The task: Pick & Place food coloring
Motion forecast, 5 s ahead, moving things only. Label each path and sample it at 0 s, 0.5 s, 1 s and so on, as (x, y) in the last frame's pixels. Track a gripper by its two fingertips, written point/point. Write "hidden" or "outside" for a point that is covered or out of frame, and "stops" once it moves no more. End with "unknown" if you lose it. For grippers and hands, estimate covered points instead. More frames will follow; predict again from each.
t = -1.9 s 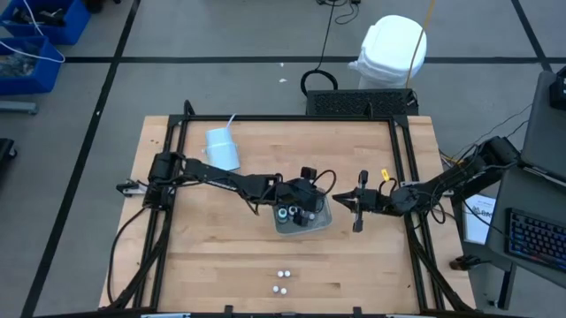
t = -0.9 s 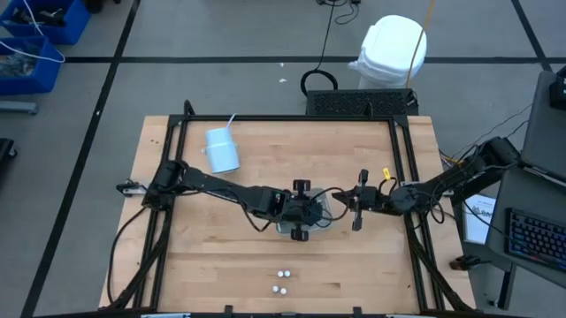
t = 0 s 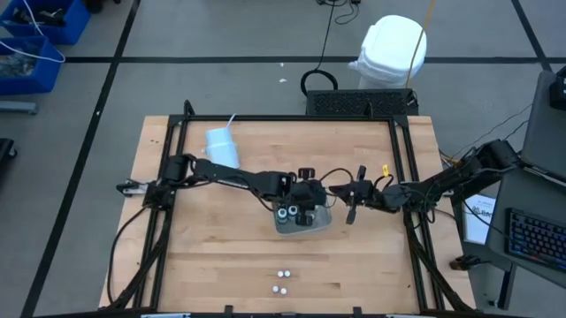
robot's left gripper: (319, 195)/(319, 199) (320, 194)/(319, 198) (323, 193)/(322, 197) (324, 196)/(323, 200) (323, 198)/(323, 202) (323, 195)/(322, 202) (327, 188)/(326, 197) (255, 177)/(255, 180) (240, 211)/(240, 211) (244, 224)/(244, 225) (262, 224)/(262, 224)
robot's right gripper: (328, 187)/(328, 187) (328, 187)/(328, 187) (328, 187)/(328, 187) (328, 187)/(328, 187) (328, 187)/(328, 187) (328, 187)/(328, 187) (328, 187)/(328, 187) (327, 197)/(327, 197) (328, 192)/(328, 192) (336, 191)/(336, 191) (337, 200)/(337, 200)

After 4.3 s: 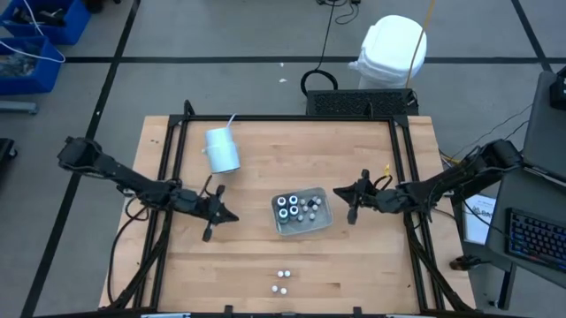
robot's left gripper: (240, 220)/(240, 220) (255, 224)/(255, 224) (269, 215)/(269, 215) (271, 203)/(271, 203) (270, 198)/(270, 198) (265, 226)/(265, 226) (274, 218)/(274, 218) (275, 209)/(275, 210) (268, 215)/(268, 215) (265, 217)/(265, 218) (245, 189)/(245, 189)
robot's right gripper: (333, 190)/(333, 190) (338, 197)/(338, 197) (337, 202)/(337, 202) (331, 207)/(331, 207) (331, 208)/(331, 208) (331, 208)/(331, 208) (328, 207)/(328, 207) (325, 217)/(325, 217) (326, 219)/(326, 219) (331, 234)/(331, 234) (321, 243)/(321, 243)

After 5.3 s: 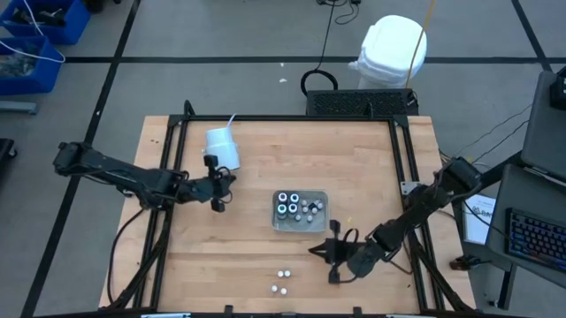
small white-capped food coloring bottle: (287, 274) (287, 274) (287, 274) (287, 274) (287, 274) (287, 274) (287, 273) (287, 272) (296, 247) (303, 223) (306, 210)
robot's right gripper: (309, 251)/(309, 251) (280, 274)/(280, 270) (287, 284)/(288, 271) (287, 281)/(288, 269) (288, 276)/(289, 266) (286, 277)/(287, 269) (285, 275)/(286, 267) (285, 273)/(285, 269) (294, 258)/(294, 254) (308, 203)/(310, 200) (307, 200)/(309, 197)

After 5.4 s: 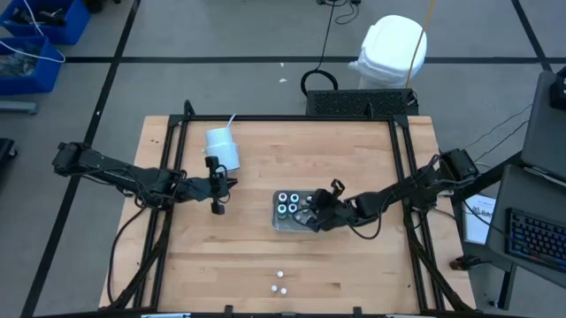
robot's left gripper: (239, 179)/(239, 181) (239, 180)/(239, 181) (239, 180)/(239, 181) (238, 180)/(238, 182) (239, 188)/(239, 189) (239, 188)/(239, 189) (241, 187)/(241, 189) (241, 187)/(241, 189) (246, 186)/(246, 187) (242, 188)/(242, 190) (246, 193)/(246, 195)
robot's right gripper: (308, 198)/(309, 196) (312, 198)/(313, 196) (311, 200)/(313, 197) (311, 200)/(314, 195) (318, 200)/(319, 197) (330, 217)/(330, 216) (346, 196)/(346, 196) (354, 189)/(354, 189) (355, 188)/(355, 188) (354, 189)/(354, 189) (354, 179)/(354, 179)

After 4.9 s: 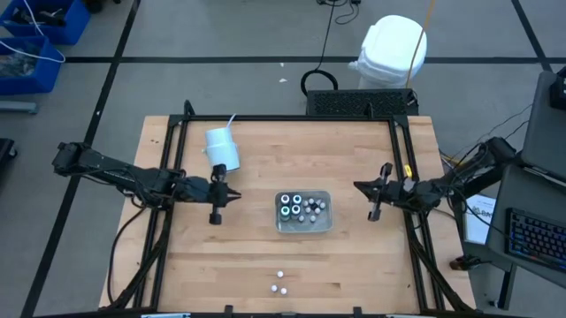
robot's left gripper: (243, 194)/(243, 196) (248, 192)/(248, 194) (241, 193)/(241, 194) (245, 211)/(244, 213) (249, 229)/(249, 231) (249, 229)/(248, 230) (250, 226)/(249, 228) (250, 226)/(249, 228) (253, 220)/(252, 222) (257, 213)/(256, 215) (272, 248)/(272, 248)
robot's right gripper: (353, 183)/(353, 183) (351, 198)/(351, 198) (349, 199)/(349, 199) (349, 184)/(349, 184) (349, 184)/(349, 184) (349, 184)/(349, 184) (349, 184)/(349, 184) (349, 184)/(349, 184) (347, 185)/(347, 185) (346, 196)/(346, 196) (345, 200)/(345, 200)

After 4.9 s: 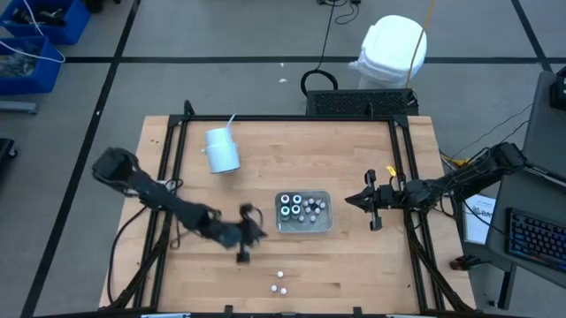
robot's left gripper: (267, 236)/(267, 236) (281, 281)/(281, 288) (277, 285)/(278, 302) (277, 281)/(279, 300) (272, 279)/(274, 296) (277, 285)/(278, 300) (278, 286)/(278, 298) (279, 285)/(279, 296) stops

